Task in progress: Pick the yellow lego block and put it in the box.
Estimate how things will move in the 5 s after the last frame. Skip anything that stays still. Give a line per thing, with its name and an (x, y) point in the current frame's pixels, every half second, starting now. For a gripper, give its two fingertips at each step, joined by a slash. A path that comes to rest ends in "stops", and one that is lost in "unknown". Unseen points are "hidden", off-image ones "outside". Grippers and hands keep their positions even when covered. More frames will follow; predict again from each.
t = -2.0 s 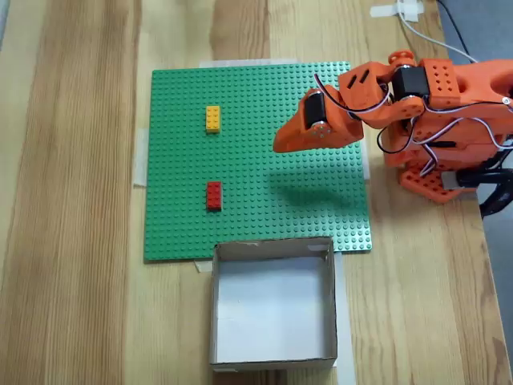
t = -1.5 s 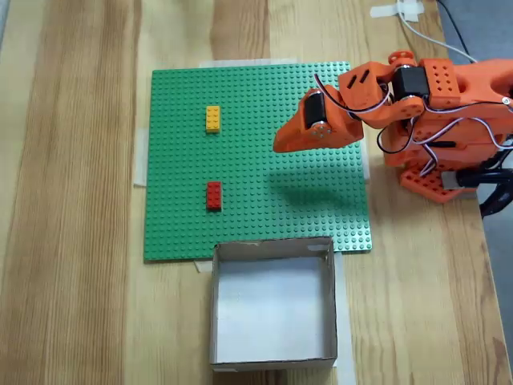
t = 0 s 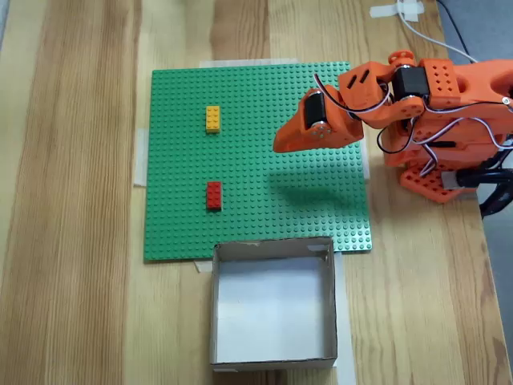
gripper: (278, 154)/(278, 154) (278, 154)/(278, 154) (278, 154)/(278, 154) (278, 154)/(278, 154) (277, 152)/(277, 152) (284, 144)/(284, 144) (275, 131)/(275, 131) (254, 113)/(254, 113) (241, 101)/(241, 101) (229, 98)/(229, 98) (222, 100)/(222, 100)

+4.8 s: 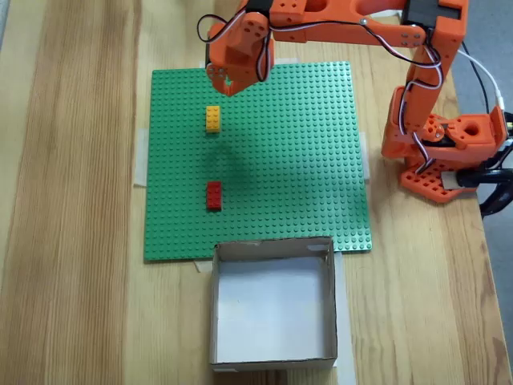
gripper: (226, 99)/(226, 99) (224, 103)/(224, 103) (224, 107)/(219, 106) (224, 116)/(211, 115) (219, 123)/(203, 123) (214, 122)/(195, 121) (214, 120)/(192, 119) (215, 120)/(191, 118) (228, 124)/(202, 122) (233, 117)/(206, 116) (230, 118)/(204, 118)

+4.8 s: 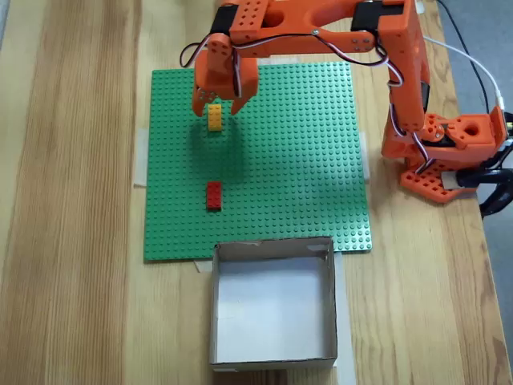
yellow lego block: (215, 117) (215, 117) (215, 117) (215, 117) (215, 115) (215, 113) (213, 105) (213, 105) (224, 138) (242, 188) (277, 249)
gripper: (232, 120)/(206, 120) (231, 120)/(206, 120) (230, 123)/(209, 123) (224, 122)/(211, 122) (223, 120)/(213, 119) (224, 120)/(214, 119) (220, 107)/(210, 106) (218, 104)/(208, 103) (220, 133)/(209, 133) (240, 183)/(230, 186) (277, 245)/(269, 251)

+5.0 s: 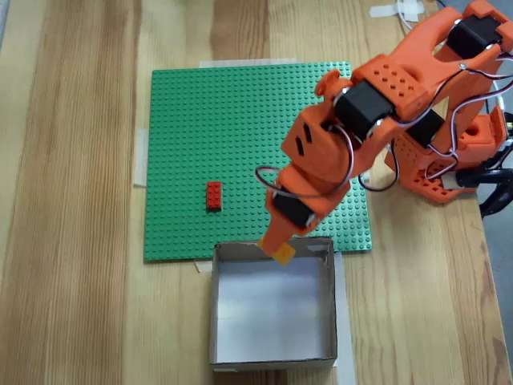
yellow lego block: (277, 249) (282, 294) (281, 318) (285, 324) stops
gripper: (277, 245)/(269, 251) (281, 285)/(274, 292) (285, 310)/(278, 318) (291, 318)/(284, 326) (294, 318)/(283, 332) (274, 303)/(268, 308) (244, 215)/(244, 215) (249, 143)/(249, 143) (262, 144)/(261, 144) (272, 150)/(272, 150) (278, 156)/(278, 156)

